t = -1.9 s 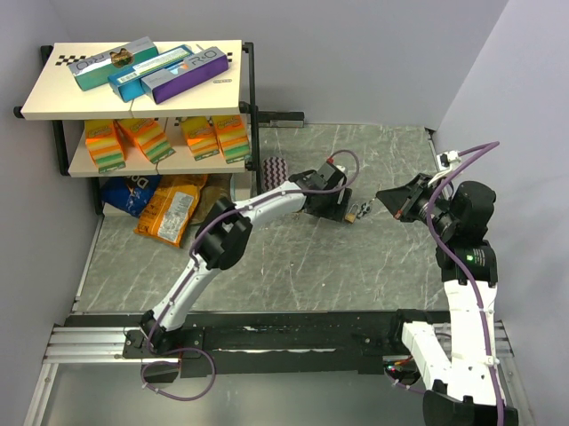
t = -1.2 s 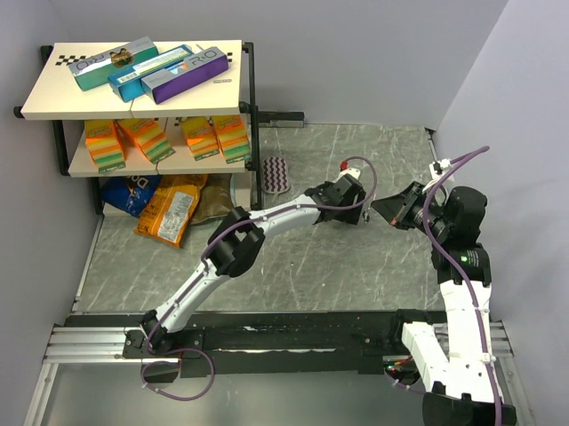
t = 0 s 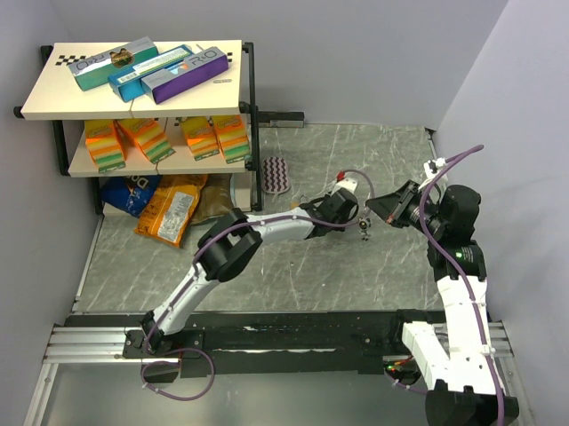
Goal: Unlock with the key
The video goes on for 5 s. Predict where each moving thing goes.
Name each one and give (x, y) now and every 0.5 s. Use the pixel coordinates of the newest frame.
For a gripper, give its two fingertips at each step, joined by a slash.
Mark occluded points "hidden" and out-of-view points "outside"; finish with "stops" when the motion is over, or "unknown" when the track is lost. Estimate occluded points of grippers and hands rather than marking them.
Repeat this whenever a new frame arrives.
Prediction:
brass padlock with long shackle: hidden hidden hidden (318, 217) (318, 208) (317, 199) stops
key with ring and small charm: (365, 223) (362, 221) (359, 219) (356, 217) (339, 223) (324, 227) (320, 223) (316, 228) (316, 222) stops
robot's left gripper: (332, 220)/(340, 223) (314, 226)/(329, 233) (317, 231)/(322, 233) (310, 226)/(314, 227) (319, 192)/(323, 190) (315, 204)/(320, 201) stops
robot's right gripper: (367, 201)/(367, 201) (367, 201)/(367, 201) (367, 200)/(367, 200) (359, 206)/(359, 206) (335, 222)/(335, 222) (325, 221)/(325, 221) (320, 213)/(320, 213) (319, 217)/(319, 217) (319, 212)/(319, 212) stops

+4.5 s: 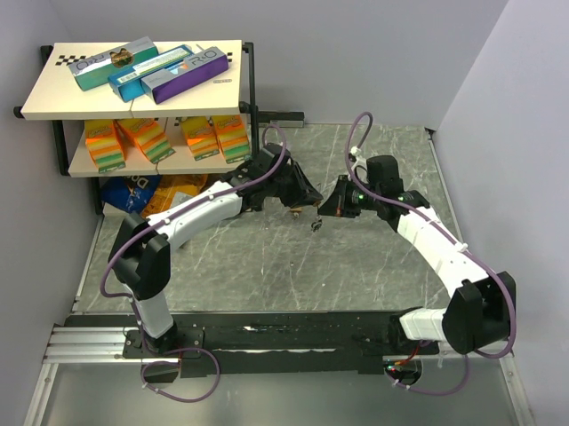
brass padlock with long shackle: (318, 197) (318, 195) (317, 191) (316, 183) (314, 175) (314, 170) (315, 167) (315, 163) (317, 161) (323, 174) (324, 198)
key with ring and small charm: (317, 221) (315, 218) (316, 216) (315, 208) (314, 200) (314, 195) (315, 190) (316, 186) (318, 185) (318, 197) (312, 216)
robot's left gripper: (316, 201)/(320, 198) (316, 199)/(320, 196) (316, 195)/(321, 192) (315, 190)/(319, 187) (314, 181)/(318, 178) (315, 178)/(319, 175) (315, 174)/(320, 171) (316, 171)/(320, 168) (317, 168)/(321, 165) (321, 182)/(325, 179) (319, 208)/(322, 207)
robot's right gripper: (319, 211)/(319, 211) (319, 209)/(319, 209) (319, 205)/(319, 205) (318, 199)/(318, 199) (317, 188)/(317, 188) (317, 180)/(317, 180) (318, 176)/(318, 176) (319, 173)/(319, 173) (320, 171)/(320, 171) (325, 183)/(337, 186) (333, 174)/(343, 170)

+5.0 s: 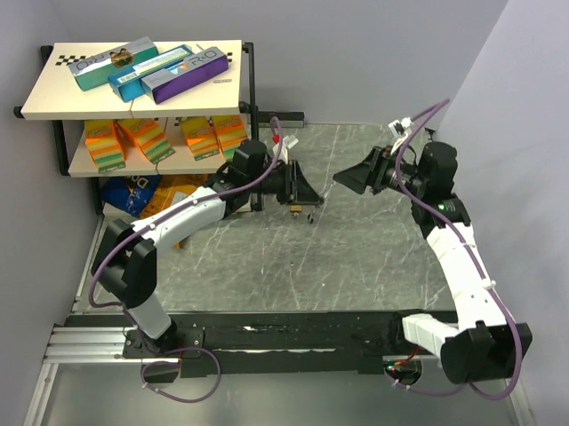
brass padlock with long shackle: (324, 196) (325, 209) (325, 209) (328, 205) (334, 207) (331, 217) (328, 228) (329, 231) (339, 235) (344, 231) (342, 229)
key with ring and small charm: (312, 214) (310, 229) (309, 227) (310, 226) (321, 228) (322, 237) (320, 246) (321, 247) (325, 248) (332, 248) (331, 247)
robot's left gripper: (319, 203)/(322, 202) (319, 214)/(320, 214) (319, 214)/(320, 214) (320, 207)/(322, 208) (326, 207)/(331, 210) (325, 225)/(331, 226) (321, 236)/(327, 237) (326, 233)/(331, 235) (337, 239)/(342, 240) (339, 236)/(343, 237) (338, 232)/(343, 233)
robot's right gripper: (334, 175)/(345, 173) (328, 186)/(333, 181) (326, 196)/(328, 194) (328, 192)/(328, 192) (335, 192)/(335, 192) (332, 213)/(336, 214) (332, 224)/(341, 228) (345, 223)/(357, 228) (346, 219)/(356, 224) (339, 211)/(347, 216) (340, 211)/(342, 213)

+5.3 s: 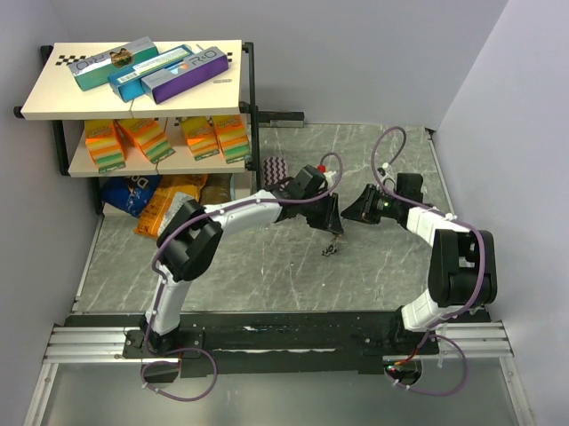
brass padlock with long shackle: (340, 227) (334, 227) (329, 226) (324, 226) (325, 224) (327, 223) (327, 220) (323, 210) (321, 208) stops
key with ring and small charm: (331, 247) (329, 243) (322, 243) (315, 242) (311, 242) (319, 241) (319, 239) (317, 233) stops
robot's left gripper: (336, 230)/(341, 231) (333, 227)/(338, 228) (325, 232)/(329, 233) (319, 228)/(322, 229) (317, 227)/(320, 228) (321, 226)/(325, 227) (321, 219)/(326, 220) (318, 213)/(324, 213) (309, 208)/(323, 208) (306, 211)/(328, 211) (319, 180)/(345, 185)
robot's right gripper: (342, 214)/(344, 215) (345, 215)/(353, 219) (343, 198)/(353, 200) (324, 214)/(328, 214) (325, 213)/(326, 213) (328, 212)/(328, 212) (329, 206)/(329, 206) (326, 199)/(326, 199) (324, 198)/(329, 200) (322, 196)/(331, 200) (331, 173)/(345, 176)

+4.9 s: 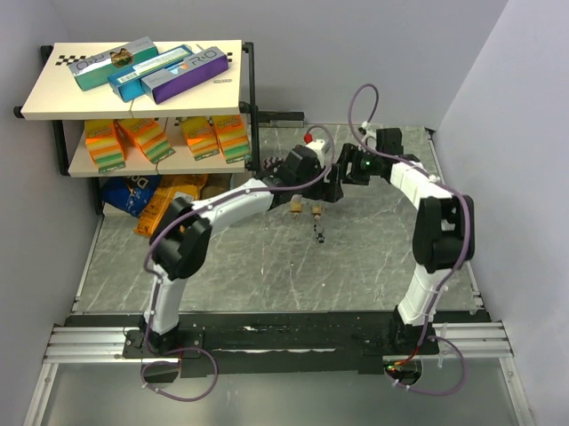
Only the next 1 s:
robot's left gripper: (317, 190)/(341, 195) (290, 130)/(319, 131) (212, 174)/(242, 165)
robot's right gripper: (328, 178)/(342, 181) (351, 157)/(369, 158) (363, 186)/(383, 185)

